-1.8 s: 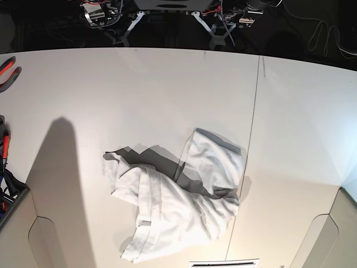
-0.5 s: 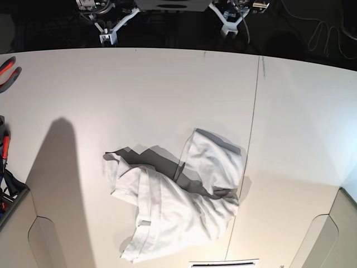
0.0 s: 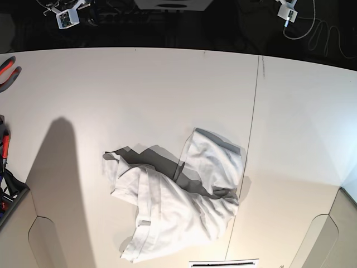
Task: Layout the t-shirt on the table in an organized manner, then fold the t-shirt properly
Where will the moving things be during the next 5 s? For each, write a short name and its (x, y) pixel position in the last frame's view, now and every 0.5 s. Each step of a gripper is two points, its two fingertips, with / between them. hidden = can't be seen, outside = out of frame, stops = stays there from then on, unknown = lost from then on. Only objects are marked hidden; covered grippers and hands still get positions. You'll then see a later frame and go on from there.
white t-shirt: (177, 198) (177, 198) (177, 198) (178, 197) (179, 197) (195, 184) (213, 168) stops
robot's left gripper: outside (270, 63)/(269, 63) (242, 115)/(242, 115) (185, 188)/(172, 181) (165, 192)/(150, 180) (203, 163)/(202, 162) (247, 163)/(245, 162) (262, 174)/(250, 164) (262, 166)/(250, 156) (264, 164)/(252, 154) (264, 159)/(252, 149)
robot's right gripper: (92, 20)/(92, 20) (79, 88)/(79, 88) (79, 125)/(79, 125) (71, 128)/(70, 128) (48, 126)/(48, 126) (47, 136)/(47, 136) (52, 146)/(51, 146) (118, 156)/(100, 163) (115, 181)/(99, 192) (123, 181)/(112, 197) (123, 192)/(112, 207)

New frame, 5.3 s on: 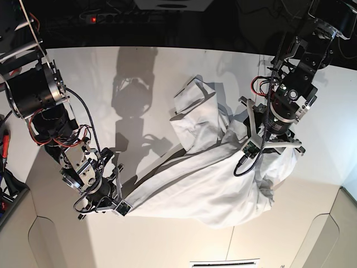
robot's left gripper: (262, 148)/(250, 138) (267, 152)/(255, 143) (267, 152)/(256, 143) (267, 152)/(256, 142) (267, 152)/(256, 142) (268, 151)/(256, 141) (268, 145)/(253, 131) (248, 146)/(232, 132) (260, 152)/(245, 139) (242, 142)/(228, 127) (242, 152)/(229, 138)
robot's right gripper: (115, 208)/(115, 208) (125, 180)/(125, 180) (135, 151)/(121, 162) (124, 180)/(112, 192) (145, 198)/(133, 211) (140, 199)/(135, 205) (128, 194)/(128, 195) stops

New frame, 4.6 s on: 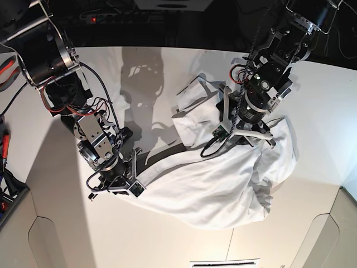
white t-shirt: (216, 168) (215, 168) (213, 168) (212, 168) (211, 167) (212, 168) (215, 171) (209, 191) (201, 215) (190, 186) (171, 158)
robot's left gripper: (235, 140)/(221, 124) (242, 147)/(229, 134) (228, 147)/(214, 133) (237, 161)/(220, 150) (243, 152)/(228, 140) (251, 157)/(237, 146) (265, 161)/(264, 160) outside outside (269, 146)/(268, 144) (269, 120)/(269, 119)
robot's right gripper: (128, 194)/(127, 195) (128, 194)/(127, 195) (128, 194)/(127, 195) (128, 194)/(127, 195) (129, 188)/(128, 189) (128, 179)/(127, 180) (128, 181)/(127, 182) outside outside (106, 152)/(105, 153) (77, 70)/(76, 71)

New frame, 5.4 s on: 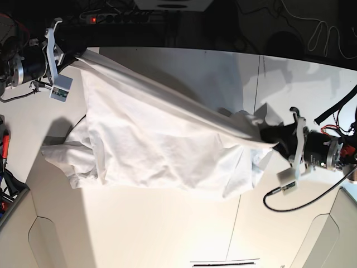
white t-shirt: (156, 138) (160, 160) (163, 178) (166, 197) (185, 178) (205, 156) (211, 151) (213, 151) (214, 150) (203, 146) (192, 142)
robot's left gripper: (266, 139)/(266, 138) outside outside (287, 175)/(286, 174) (291, 118)/(291, 117) (338, 147)/(326, 134) (337, 200)/(324, 187) (263, 204)/(263, 203) (237, 114)/(237, 114) (288, 95)/(288, 94) (310, 113)/(310, 113)
robot's right gripper: (79, 47)/(78, 48) outside outside (38, 146)/(37, 146) (66, 64)/(66, 65) (55, 76)/(46, 85) (84, 131)/(73, 141) (95, 176)/(94, 176) (97, 158)/(97, 158) (63, 127)/(63, 127) (59, 128)/(59, 128)

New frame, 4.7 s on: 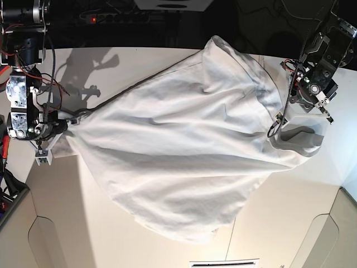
white t-shirt: (192, 142) (192, 142) (192, 142) (188, 141) (172, 155) (167, 160) stops
robot's left gripper: (301, 96)/(301, 96) (300, 126)/(299, 126) (221, 94)/(221, 94) (234, 59)/(233, 58) (297, 92)/(297, 92) (295, 127)/(294, 126) (230, 193)/(220, 187) (218, 170)/(202, 161) (213, 166)/(212, 166) (212, 166)/(197, 157) (210, 159)/(209, 159)
robot's right gripper: (50, 113)/(50, 113) (79, 178)/(79, 178) (154, 232)/(154, 232) (121, 191)/(121, 191) (75, 174)/(75, 174) (85, 221)/(79, 221) (69, 222)/(61, 222) (67, 191)/(59, 191) (71, 183)/(63, 183) stops

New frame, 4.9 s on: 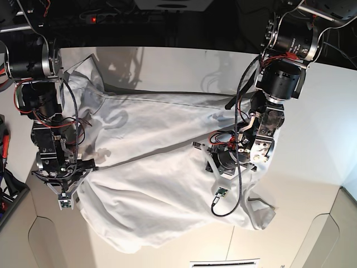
white t-shirt: (167, 160) (177, 160) (191, 161) (212, 162) (225, 163) (225, 163) (225, 163) (226, 164) stops
robot's left gripper: (209, 158)/(208, 158) (225, 183)/(224, 183) (269, 188)/(269, 187) (302, 190)/(301, 189) (310, 186)/(295, 180) (246, 181)/(234, 170) (197, 150)/(183, 134) (188, 140)/(180, 131) (189, 146)/(183, 140) (191, 149)/(181, 137) (192, 159)/(181, 149)
robot's right gripper: (71, 185)/(63, 185) (71, 185)/(63, 185) (71, 185)/(63, 185) (71, 185)/(63, 185) (99, 157)/(94, 159) (140, 100)/(126, 110) (161, 74)/(148, 85) (160, 75)/(149, 84) (159, 92)/(150, 98) (148, 123)/(133, 128) (145, 110)/(144, 110)

